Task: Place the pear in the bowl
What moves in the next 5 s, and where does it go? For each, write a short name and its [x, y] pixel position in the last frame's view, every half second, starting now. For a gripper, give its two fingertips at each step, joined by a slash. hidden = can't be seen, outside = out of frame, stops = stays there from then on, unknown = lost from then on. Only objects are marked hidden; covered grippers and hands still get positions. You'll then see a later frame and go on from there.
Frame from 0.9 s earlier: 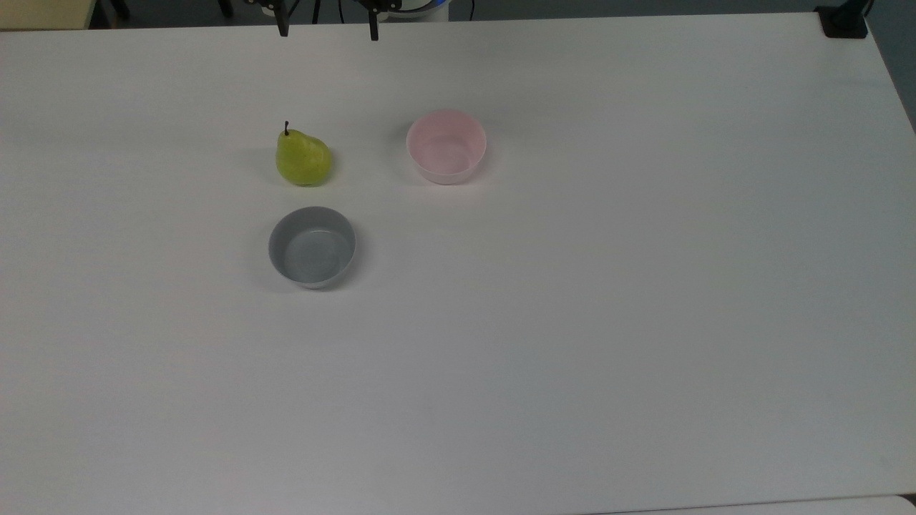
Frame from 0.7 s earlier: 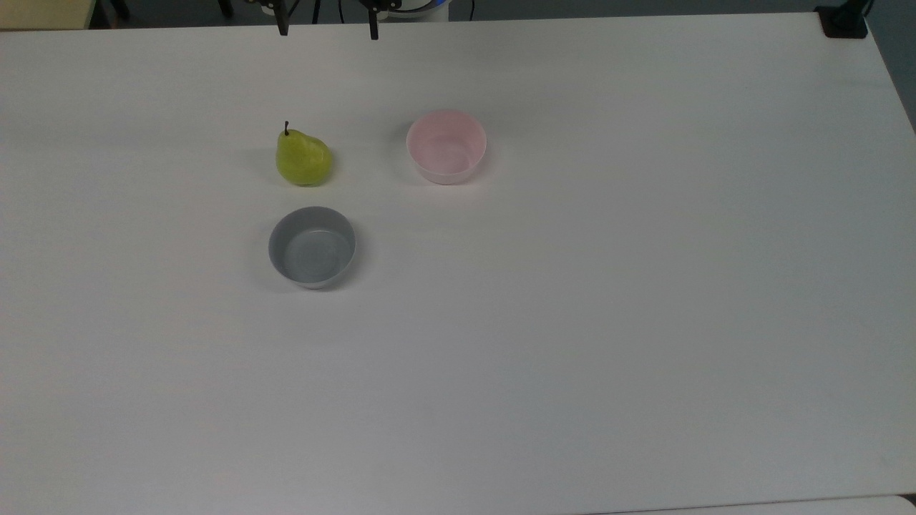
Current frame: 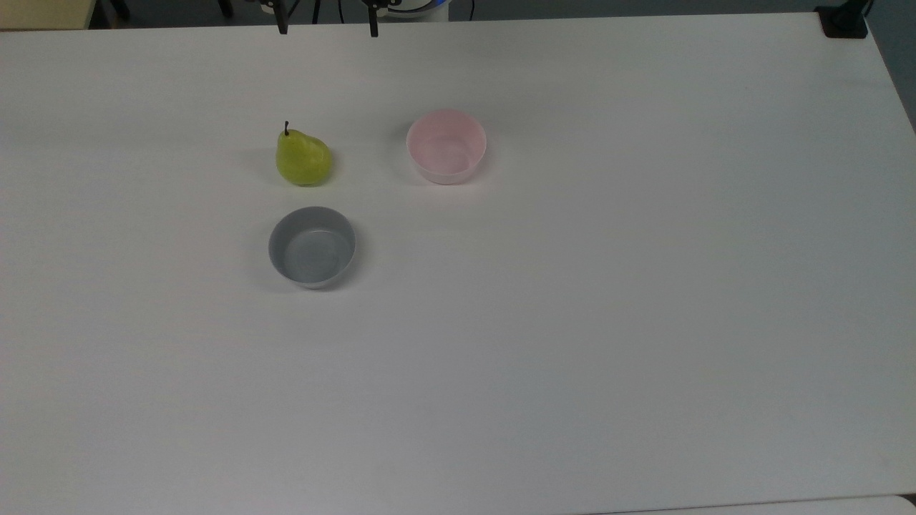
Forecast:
green pear: [303, 157] [303, 157] [303, 157] [303, 157] [304, 158] [304, 158] [304, 155] [292, 123] [284, 82] [375, 74] [434, 88]
black two-finger gripper: [283, 33]/[374, 36] [254, 41]/[341, 32] [241, 67]/[321, 53] [249, 108]/[320, 95] [259, 141]/[326, 128] [270, 156]/[329, 144] [275, 162]/[330, 151] [261, 130]/[320, 120] [251, 90]/[316, 80] [343, 81]/[408, 72] [406, 94]/[466, 84]

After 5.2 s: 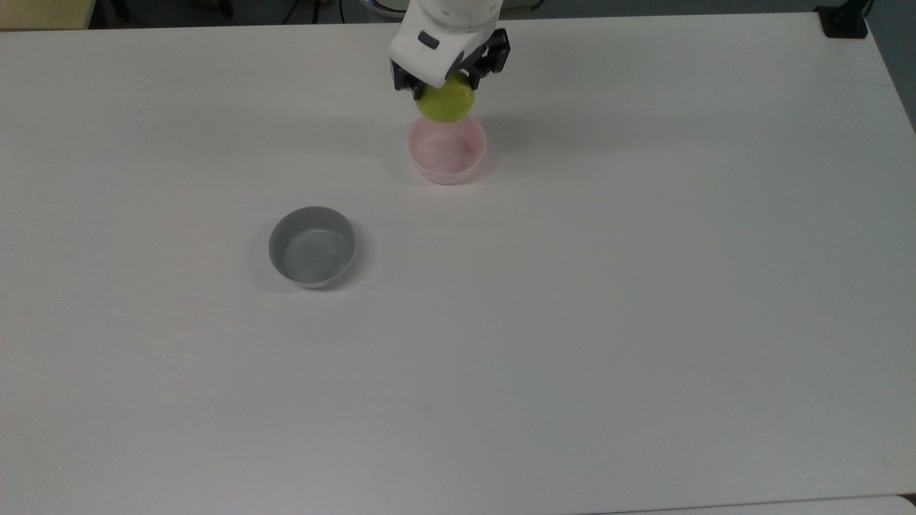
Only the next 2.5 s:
green pear: [444, 93] [450, 129] [452, 145] stops
black two-finger gripper: [417, 99]/[475, 89] [424, 136]/[477, 126] [425, 149]/[480, 139] [425, 147]/[487, 136] [418, 131]/[485, 120] [361, 80]/[441, 76]

